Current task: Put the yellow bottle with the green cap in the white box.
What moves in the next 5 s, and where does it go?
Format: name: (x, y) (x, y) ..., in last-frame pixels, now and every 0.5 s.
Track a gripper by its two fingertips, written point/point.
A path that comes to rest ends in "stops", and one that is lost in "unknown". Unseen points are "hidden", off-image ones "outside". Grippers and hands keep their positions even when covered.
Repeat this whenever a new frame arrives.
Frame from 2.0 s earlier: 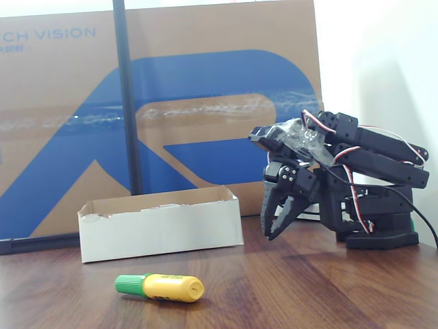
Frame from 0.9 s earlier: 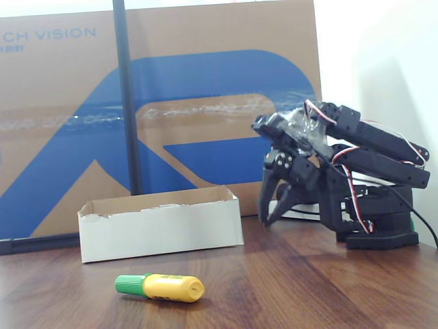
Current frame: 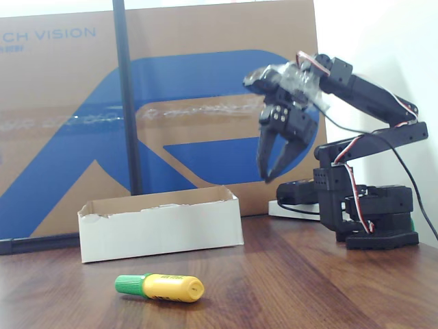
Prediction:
black robot gripper: (264, 178)/(268, 182) (253, 167)/(257, 171) (227, 169)/(232, 172) (202, 178)/(207, 182) (190, 197)/(195, 201) (195, 211)/(201, 215) (200, 224)/(207, 228) (177, 239)/(194, 245) (154, 253)/(181, 262) (136, 266)/(171, 276) (138, 271)/(175, 281)

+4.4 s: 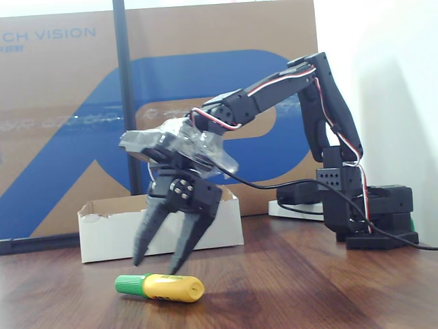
yellow bottle with green cap: (161, 288) (160, 289) (158, 290) (157, 285) (154, 256) (151, 228) (154, 208) (162, 193) (169, 178) (171, 178) hidden
black robot gripper: (136, 265)/(170, 276) (137, 270)/(174, 280) (139, 276)/(178, 284) (140, 275)/(180, 281) (134, 250)/(170, 252) (129, 224)/(161, 223) (137, 204)/(163, 204) (154, 187)/(172, 193) (172, 171)/(182, 182) (176, 171)/(184, 183) (177, 176)/(184, 186)

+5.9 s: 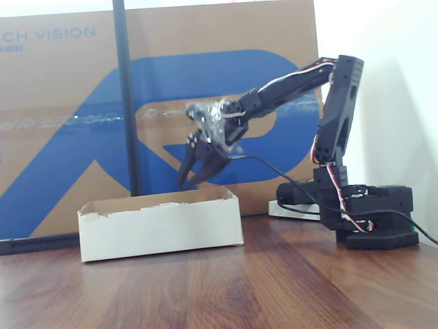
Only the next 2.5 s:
black robot gripper: (180, 185)/(183, 188) (194, 175)/(196, 179) (209, 172)/(210, 177) (227, 198)/(229, 203) (245, 222)/(248, 226) (265, 235)/(269, 239)

